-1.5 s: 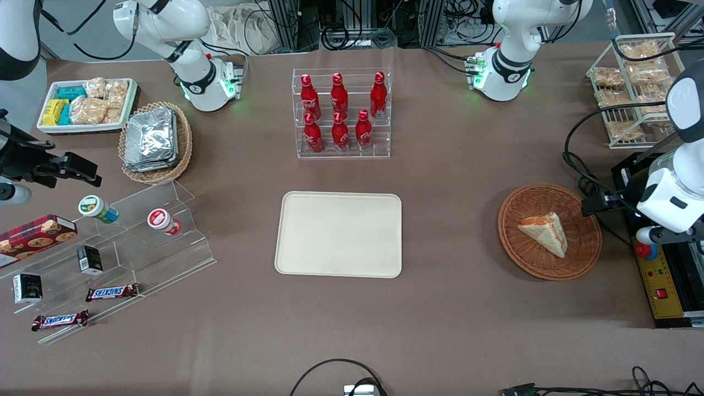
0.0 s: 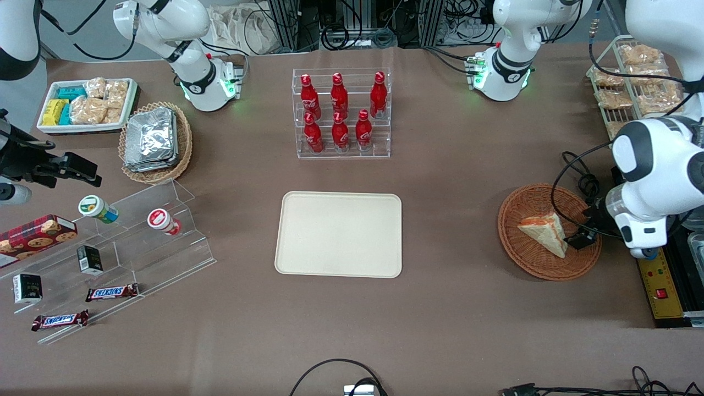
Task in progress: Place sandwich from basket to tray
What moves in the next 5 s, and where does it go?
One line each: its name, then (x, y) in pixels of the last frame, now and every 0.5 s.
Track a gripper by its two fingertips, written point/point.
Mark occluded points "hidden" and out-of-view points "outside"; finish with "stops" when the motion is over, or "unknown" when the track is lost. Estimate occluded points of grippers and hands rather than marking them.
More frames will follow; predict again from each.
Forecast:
triangular sandwich: (546, 232) (546, 232) (546, 232) (546, 232) (546, 232) (555, 236) (541, 238) (458, 244) (405, 239) (377, 231) (380, 231)
gripper: (568, 240)/(585, 215) (556, 236)/(572, 211) (549, 233)/(564, 209) (543, 232)/(558, 209) (541, 235)/(551, 217) (552, 236)/(556, 227) (555, 227)/(560, 222) (451, 231)/(458, 229) (385, 226)/(391, 225) (378, 217)/(384, 217) (377, 221)/(393, 221)

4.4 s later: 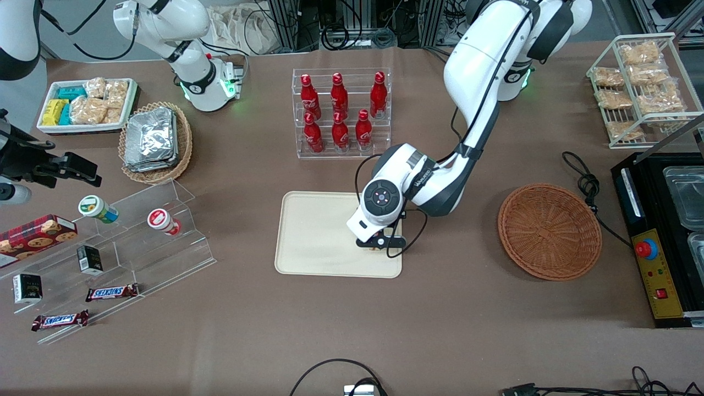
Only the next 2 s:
gripper: (378, 217)/(384, 217) (379, 220)/(391, 220) (390, 211)/(423, 209) (467, 192)/(504, 186) (551, 188)/(590, 181)

